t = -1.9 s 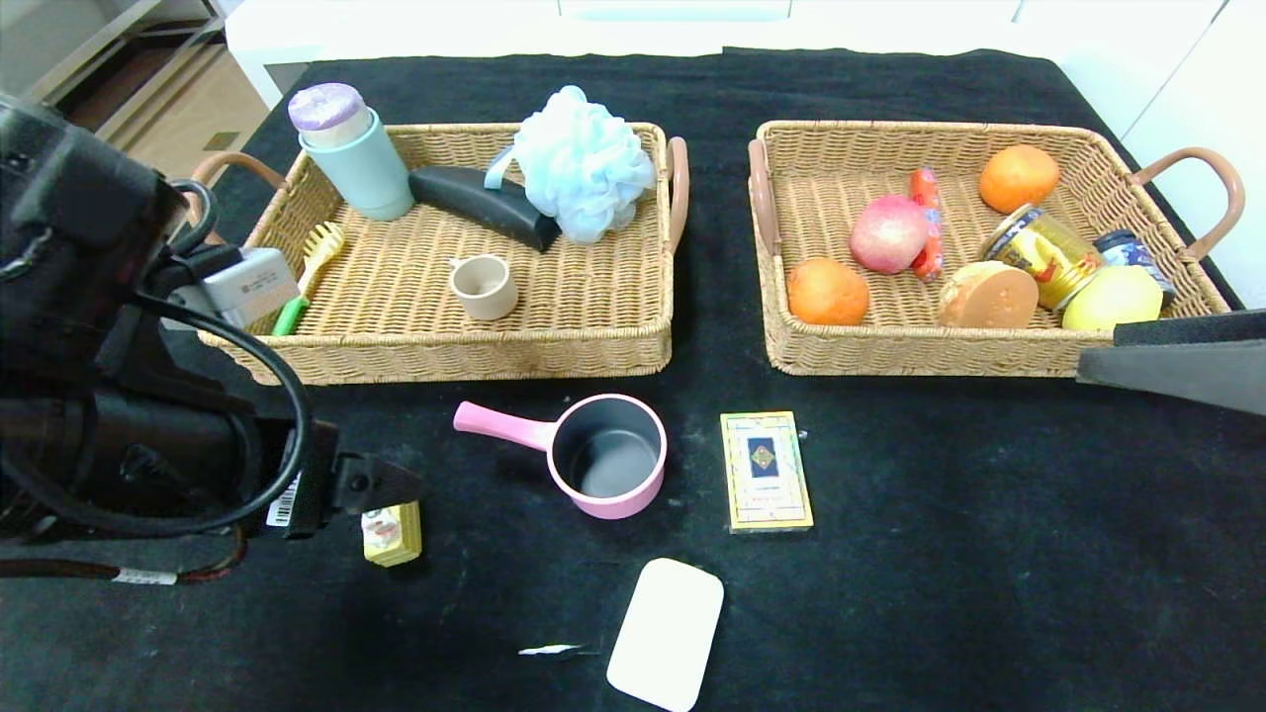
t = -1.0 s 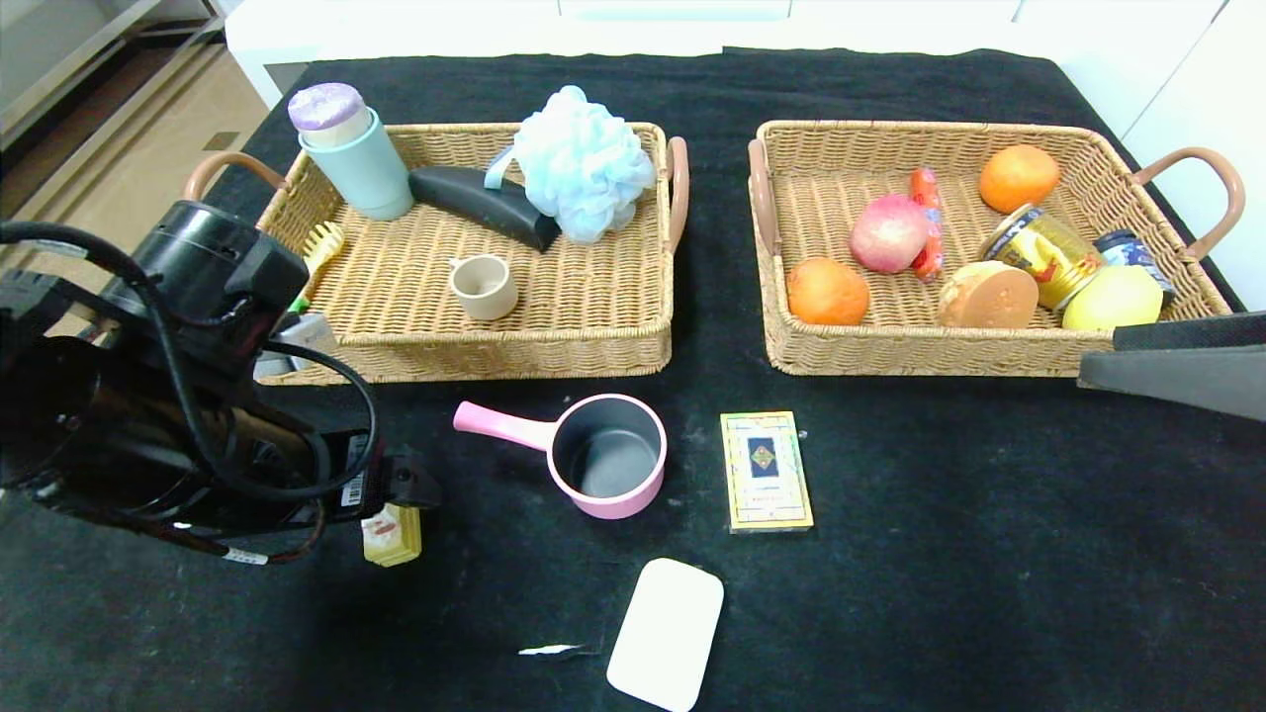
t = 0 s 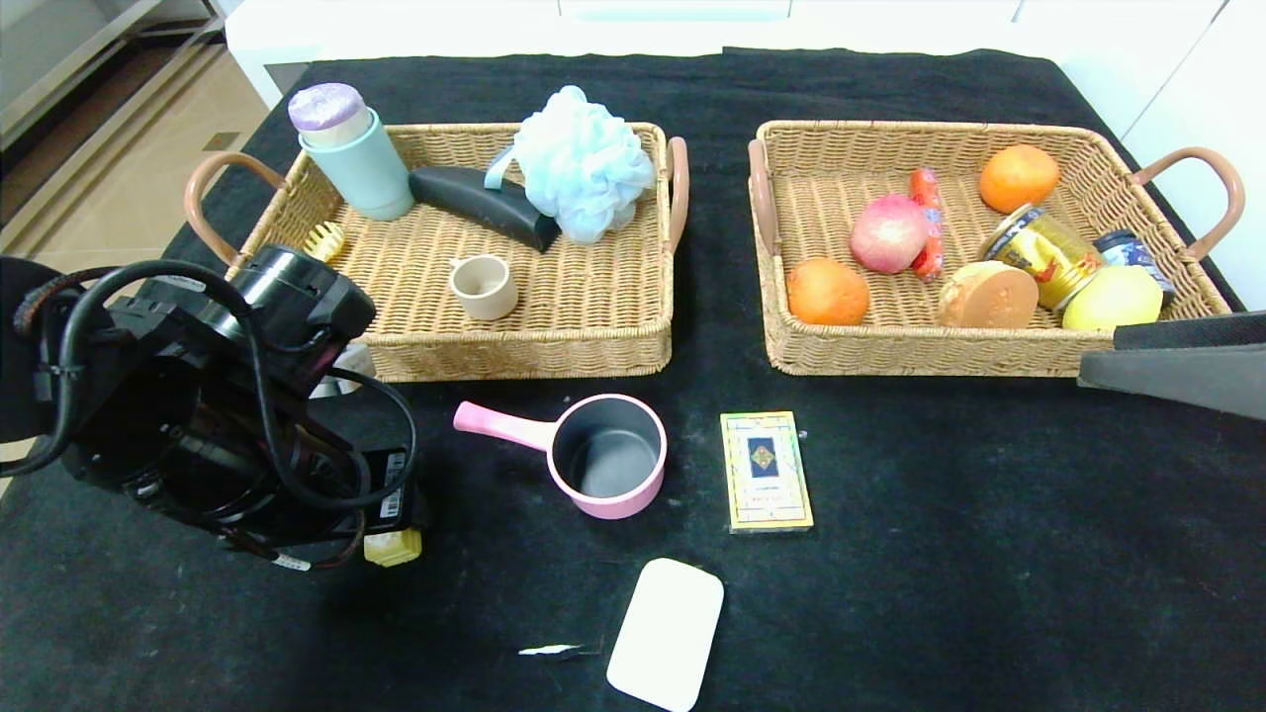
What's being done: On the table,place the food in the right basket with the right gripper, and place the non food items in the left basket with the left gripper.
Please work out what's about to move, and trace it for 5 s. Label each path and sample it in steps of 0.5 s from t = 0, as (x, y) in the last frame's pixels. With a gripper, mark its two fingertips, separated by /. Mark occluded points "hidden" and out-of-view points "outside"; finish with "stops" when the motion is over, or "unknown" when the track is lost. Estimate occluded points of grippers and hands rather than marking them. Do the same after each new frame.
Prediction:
small yellow carton: (392, 524) (383, 522) (372, 515) (346, 496) (399, 469) (539, 460) (677, 489) (756, 526) (835, 562) (862, 582) (869, 595)
left gripper: (431, 514)/(346, 510) (409, 514)/(355, 510) (400, 511)/(344, 506) (380, 498)/(318, 491) (438, 479)/(371, 470) (580, 474)/(508, 464) (716, 503)/(644, 493) (793, 540)/(724, 531) (871, 577)/(805, 568) (897, 595)/(833, 586) (903, 606)/(842, 598)

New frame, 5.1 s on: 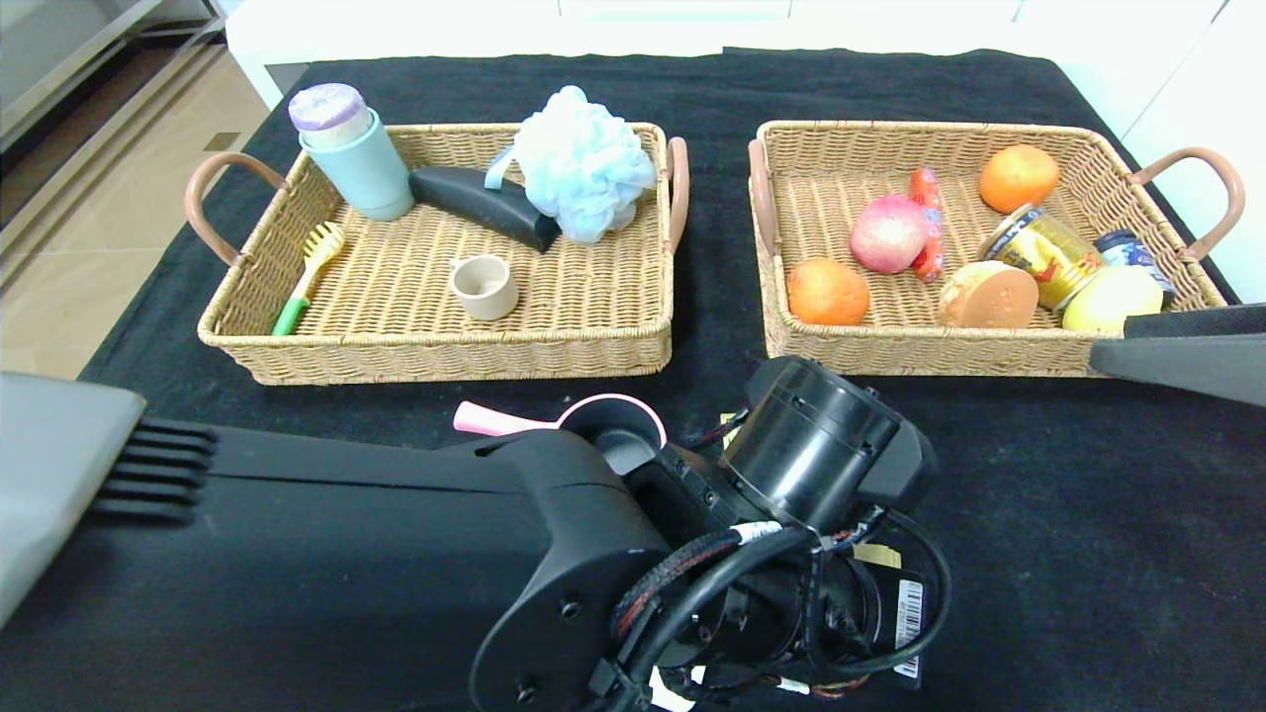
left gripper: (904, 607)/(843, 599) (900, 598)/(839, 590) (927, 607)/(829, 593) (953, 615)/(818, 595) (942, 577)/(804, 562) (867, 537)/(749, 525) (764, 550)/(643, 534) (696, 517)/(584, 503) (628, 484)/(526, 471) (607, 464)/(510, 452) (623, 468)/(527, 453)

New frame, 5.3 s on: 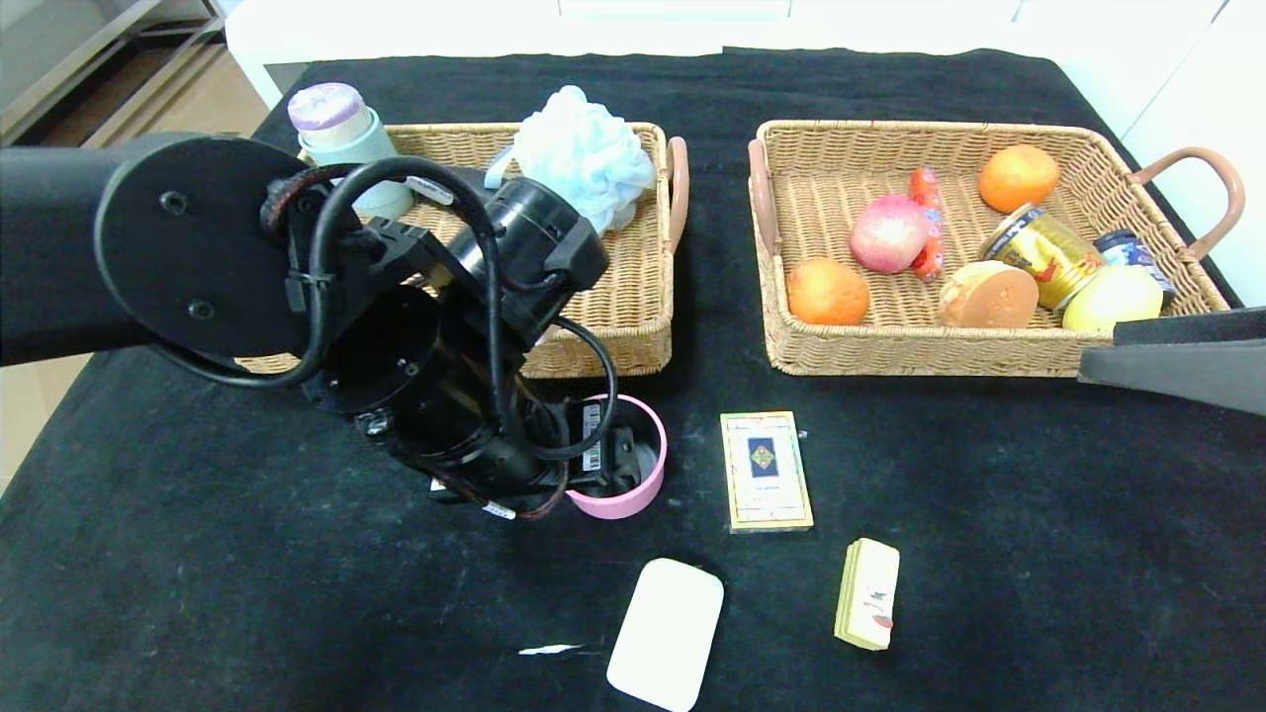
pink saucepan: (591, 451) (595, 453) (595, 453) (595, 453) (597, 462) (599, 473) (594, 464) (573, 431) (509, 363) (416, 255) (357, 193)
left gripper: (633, 477)/(536, 459) (631, 477)/(538, 462) (633, 478)/(541, 465) (610, 475)/(550, 465) (594, 473)/(556, 466) (580, 471)/(561, 468) (573, 459)/(557, 457) (551, 430)/(532, 428) (486, 362)/(466, 360) (392, 256)/(373, 255) (338, 198)/(321, 198)

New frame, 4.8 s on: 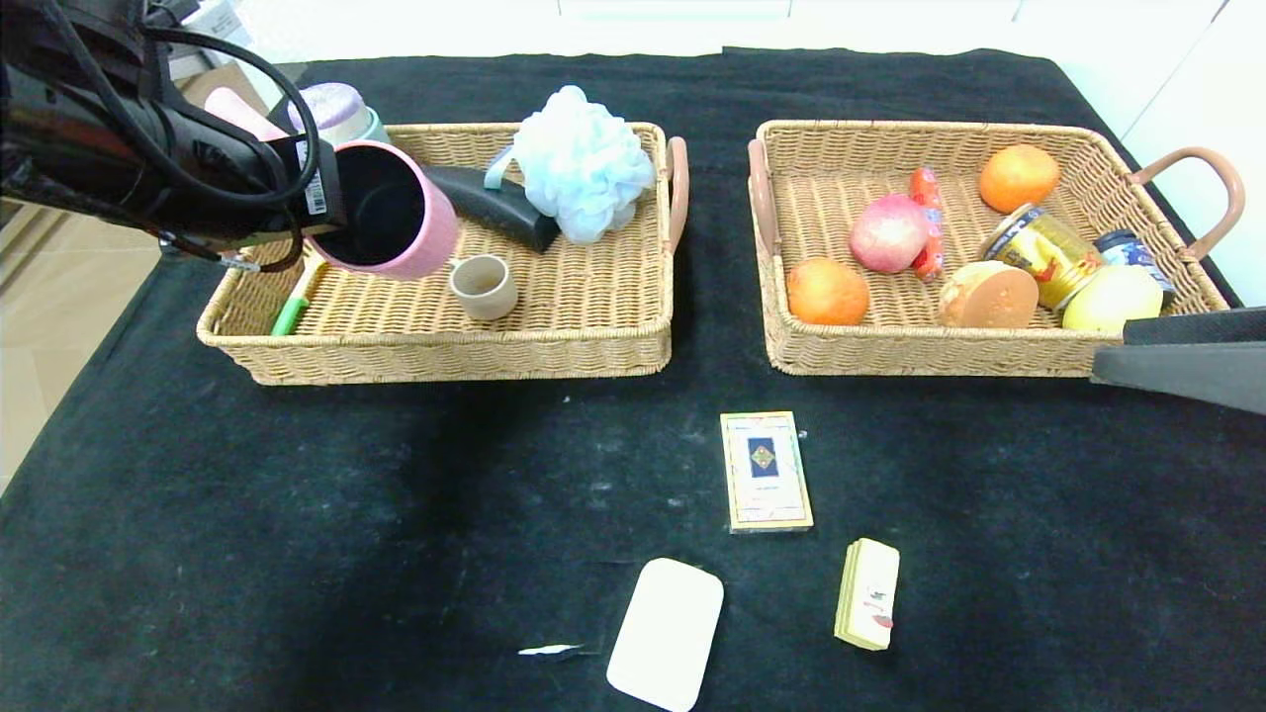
pink saucepan: (366, 196) (347, 192) (364, 223) (385, 247) stops
left gripper: (344, 200)/(326, 200) (331, 197)/(315, 197) (344, 212)/(328, 212) (371, 216)/(315, 219) (384, 221)/(314, 224) (391, 225)/(318, 228) (430, 258)/(352, 256) (509, 340)/(426, 335) (591, 447)/(488, 437) (655, 544)/(547, 521) (702, 607)/(588, 576)

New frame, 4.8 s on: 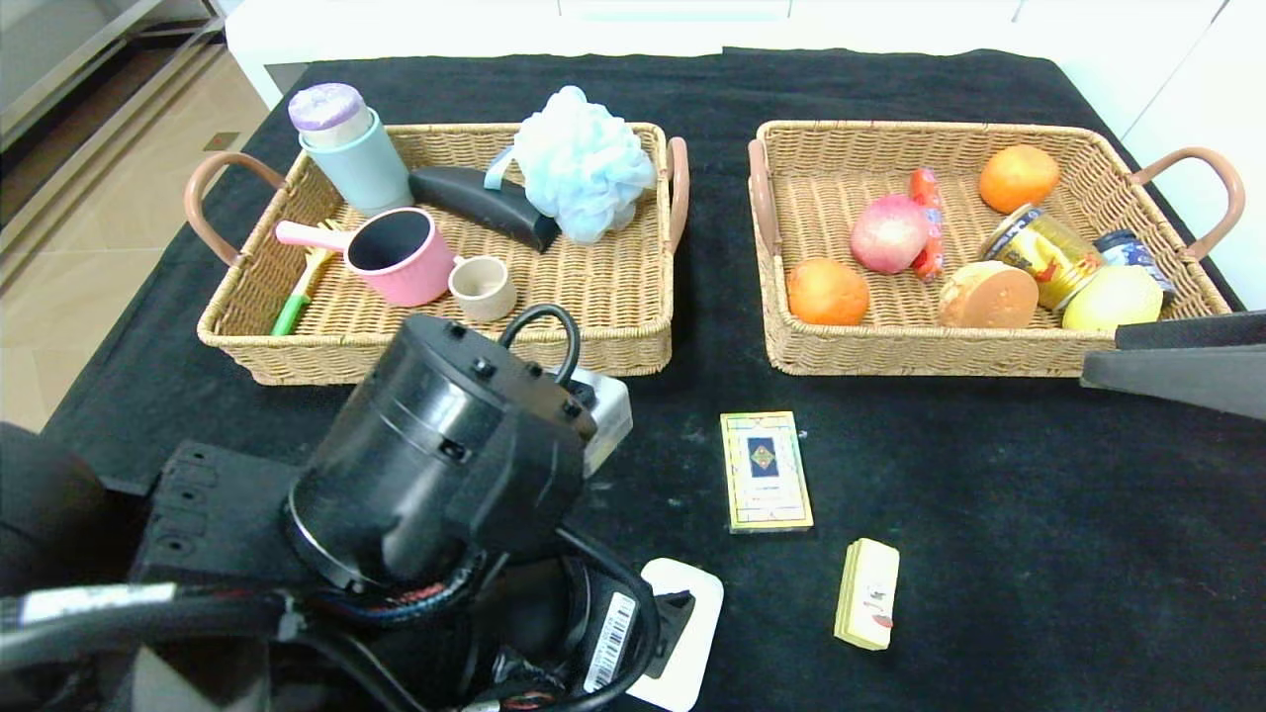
white soap bar: (665, 633) hidden hidden hidden hidden hidden hidden hidden hidden hidden (558, 459)
left gripper: (692, 601)/(582, 570) (715, 614)/(596, 586) (730, 623)/(603, 597) (732, 638)/(605, 612) (732, 651)/(607, 621) (716, 648)/(618, 623) (709, 646)/(620, 623) (705, 643)/(616, 619) (695, 626)/(606, 603) (665, 577)/(574, 553) (604, 475)/(515, 453)

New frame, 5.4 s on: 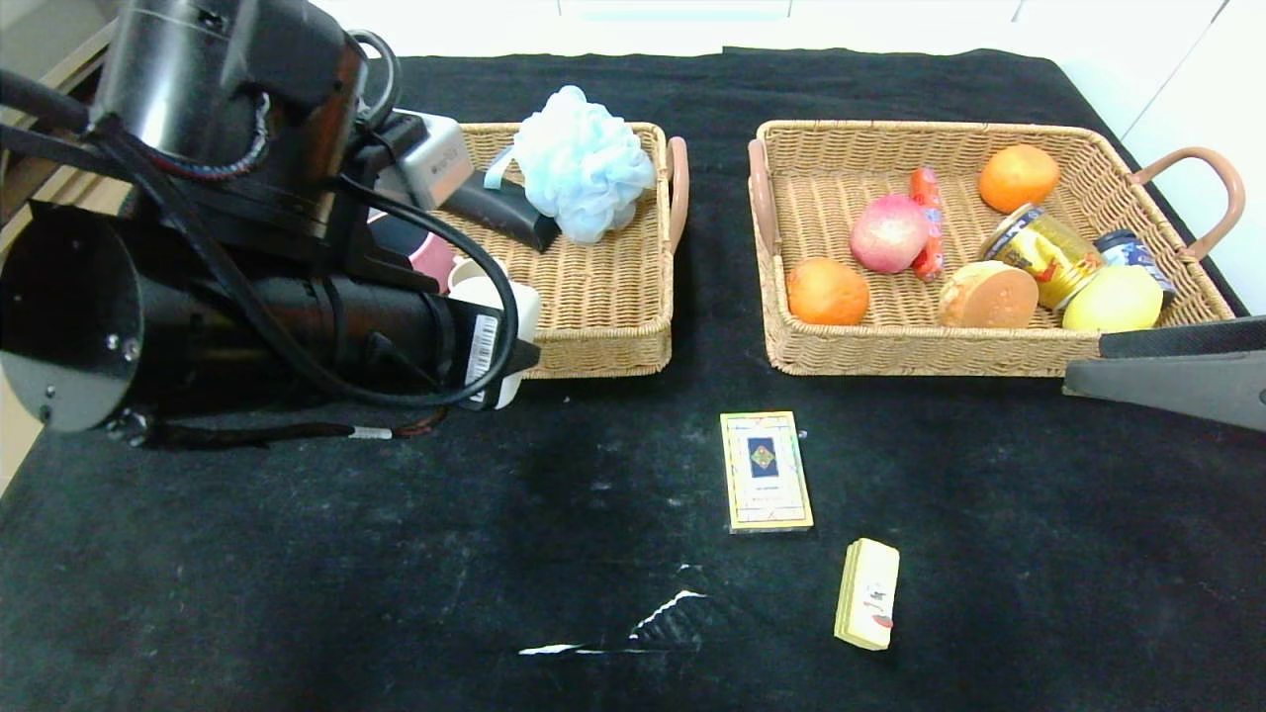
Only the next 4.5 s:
white soap bar: (489, 342) (423, 244) (377, 188) (366, 195) (380, 223) (389, 231) (397, 234) (403, 237) (403, 237) hidden
left gripper: (540, 356)/(451, 340) (478, 257)/(389, 247) (426, 195)/(343, 191) (412, 199)/(335, 199) (413, 207)/(338, 212) (417, 206)/(339, 211) (420, 205)/(340, 208) (435, 201)/(350, 203) (500, 203)/(408, 203) (568, 243)/(473, 237)

